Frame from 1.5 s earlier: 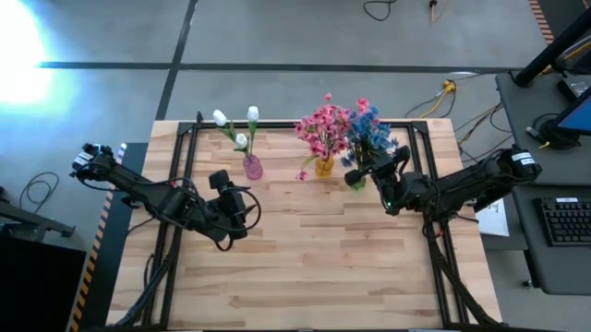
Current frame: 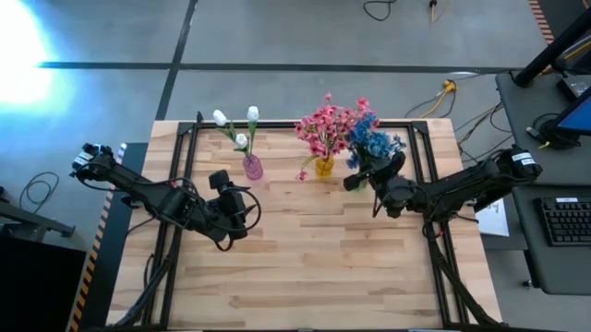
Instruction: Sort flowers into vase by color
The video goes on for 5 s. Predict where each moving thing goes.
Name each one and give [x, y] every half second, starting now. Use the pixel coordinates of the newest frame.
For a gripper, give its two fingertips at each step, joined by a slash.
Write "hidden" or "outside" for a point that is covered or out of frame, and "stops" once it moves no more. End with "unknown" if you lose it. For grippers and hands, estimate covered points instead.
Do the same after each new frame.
blue flower bouquet: [371, 148] [372, 151] [372, 154] [373, 157] stops
robot's right gripper: [359, 148]/[359, 148] [359, 149]/[360, 149] [358, 150]/[362, 148] [354, 157]/[366, 151] [359, 151]/[365, 148] [360, 154]/[361, 154] [361, 158]/[362, 157] [359, 160]/[362, 159] [353, 163]/[364, 156] [351, 169]/[367, 159] [349, 179]/[363, 167]

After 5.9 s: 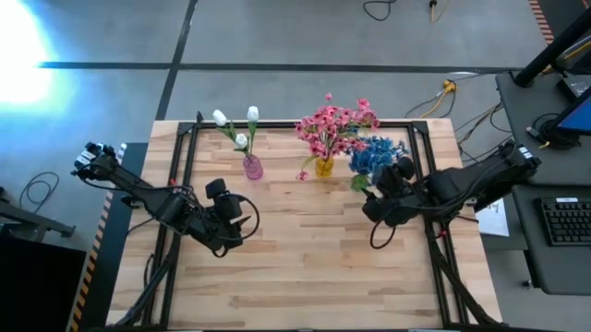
robot's left gripper: [245, 201]/[250, 215] [245, 201]/[250, 215] [242, 227]/[242, 243] [220, 259]/[217, 276] [225, 276]/[223, 284] [244, 260]/[244, 260] [232, 237]/[232, 237] [231, 224]/[231, 224] [231, 216]/[231, 216] [228, 211]/[228, 211] [231, 201]/[231, 201]
robot's right gripper: [362, 188]/[374, 174] [370, 199]/[380, 184] [384, 201]/[392, 185] [400, 219]/[400, 201] [399, 245]/[393, 228] [392, 246]/[387, 230] [389, 243]/[385, 227] [379, 232]/[376, 218] [378, 214]/[377, 206] [386, 199]/[386, 193] [384, 187]/[385, 182]

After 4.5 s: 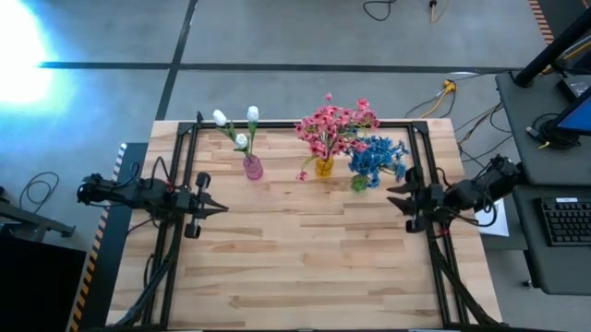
robot's left gripper: [228, 211]/[228, 211] [231, 200]/[231, 200] [234, 197]/[234, 197] [235, 199]/[235, 199] [237, 200]/[237, 200] stops
robot's right gripper: [386, 199]/[386, 193] [384, 187]/[385, 182] stops

